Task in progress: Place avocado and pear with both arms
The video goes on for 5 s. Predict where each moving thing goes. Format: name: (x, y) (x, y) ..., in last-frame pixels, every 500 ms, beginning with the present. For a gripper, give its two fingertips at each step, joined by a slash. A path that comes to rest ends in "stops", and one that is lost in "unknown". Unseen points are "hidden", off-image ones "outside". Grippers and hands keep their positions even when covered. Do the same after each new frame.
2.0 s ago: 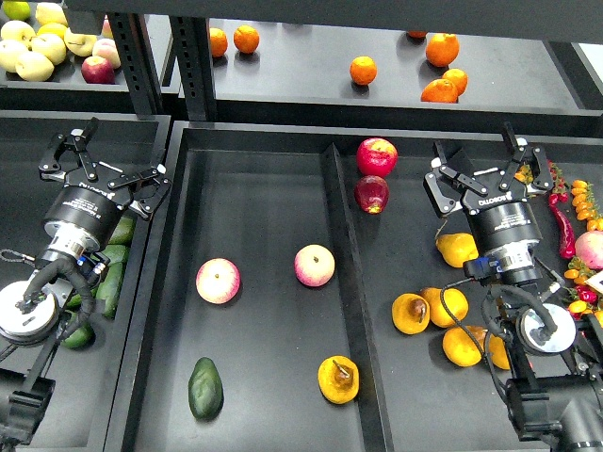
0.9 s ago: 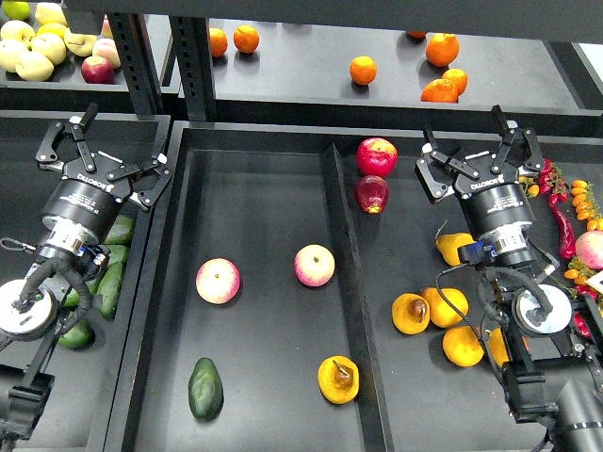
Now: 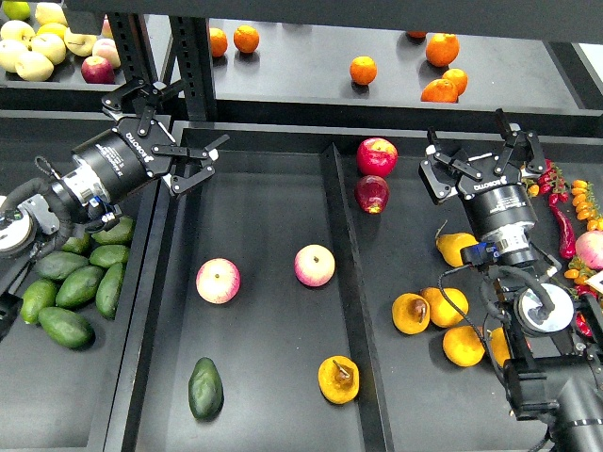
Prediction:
dark green avocado: (205, 389) (205, 389) (205, 389) (205, 389) (205, 389) (205, 389) (205, 389) (207, 391) (208, 394) (215, 352) (153, 318)
robot's left gripper: (202, 101)/(233, 156) (259, 201)/(243, 258) (209, 311)/(164, 340) (211, 345)/(165, 367) (209, 361)/(163, 383) (213, 365)/(168, 387) (223, 369)/(179, 391) (225, 381)/(188, 400) (214, 388)/(192, 397) (222, 345)/(203, 354) (149, 278)/(129, 290)
robot's right gripper: (493, 123)/(433, 138) (489, 127)/(431, 142) (494, 131)/(436, 144) (495, 129)/(437, 142) (503, 129)/(445, 140) (504, 129)/(445, 139) (504, 129)/(446, 139) (507, 128)/(449, 139) (511, 128)/(452, 138) stops

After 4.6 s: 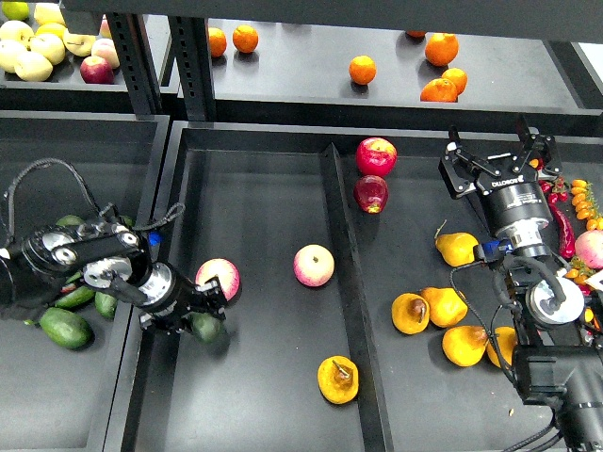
dark green avocado: (204, 322) (138, 316) (72, 311) (53, 314) (51, 312) (51, 303) (52, 298) stops
robot's left gripper: (214, 320)/(195, 329) (126, 276)/(106, 289) (71, 300)/(48, 315) (58, 307)/(33, 326) (64, 306)/(28, 332) (63, 299)/(17, 333) (67, 301)/(21, 335) (79, 297)/(35, 331) (93, 298)/(50, 332) (101, 301)/(59, 335) (112, 306)/(72, 340)
robot's right gripper: (513, 128)/(454, 138) (512, 130)/(453, 140) (513, 129)/(453, 139) (520, 127)/(460, 138) (522, 128)/(462, 139) (523, 129)/(463, 143) (474, 151)/(436, 194) (423, 235)/(426, 288) (391, 270)/(413, 317) (370, 302)/(404, 338) (354, 319)/(390, 353)

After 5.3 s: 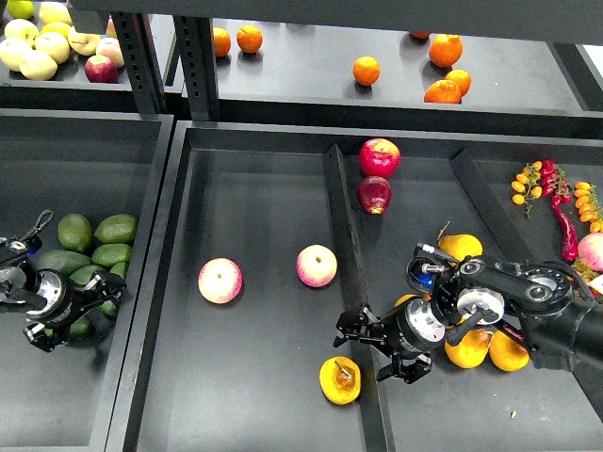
yellow pear: (338, 379) (338, 379) (338, 379) (338, 379) (338, 379) (338, 379) (339, 375) (342, 364) (347, 348) (343, 324) (349, 295)
robot's left gripper: (114, 307)/(73, 341) (116, 307)/(75, 341) (117, 308)/(77, 342) (120, 310)/(79, 344) (122, 311)/(82, 345) (122, 317)/(81, 352) (124, 314)/(83, 348) (119, 284)/(80, 318) (130, 207)/(106, 251) (168, 141)/(178, 194) (209, 135)/(242, 184)
robot's right gripper: (342, 331)/(380, 364) (343, 349)/(381, 381) (342, 342)/(379, 375) (339, 347)/(373, 377) (340, 355)/(367, 377) (348, 353)/(361, 365) (354, 346)/(361, 352) (357, 339)/(363, 345) (359, 323)/(365, 329) (352, 302)/(357, 309) (374, 262)/(379, 269)

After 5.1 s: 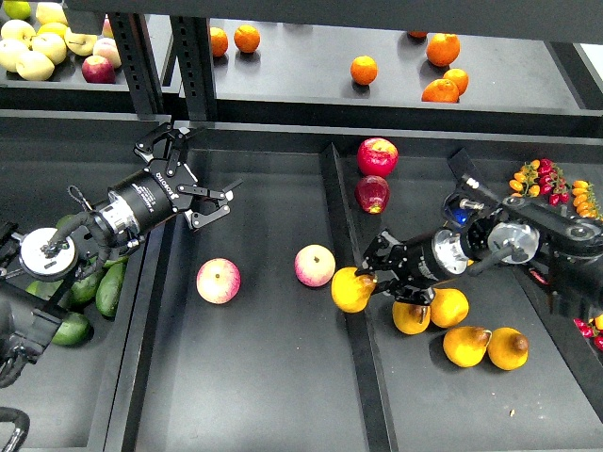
yellow pear: (352, 289) (444, 273) (469, 321) (459, 380) (442, 387) (443, 393) (442, 393) (440, 395) stops
robot's left gripper: (208, 135)/(242, 182) (187, 153)/(229, 193) (176, 178)/(220, 216) (179, 181)/(223, 219) (182, 182)/(225, 221) (183, 182)/(226, 221) (184, 180)/(227, 219) (182, 176)/(226, 216) (184, 179)/(227, 220) (169, 170)/(216, 209) (160, 188)/(209, 226)
robot's right gripper: (386, 254)/(391, 261) (466, 249)/(471, 257) (487, 309)/(493, 318) (473, 352)/(481, 361) (454, 359)/(467, 373) (445, 341)/(480, 381) (461, 273)/(486, 319) (450, 171)/(444, 226) (405, 120)/(365, 163) (478, 97)/(419, 118) (474, 172)/(416, 191)

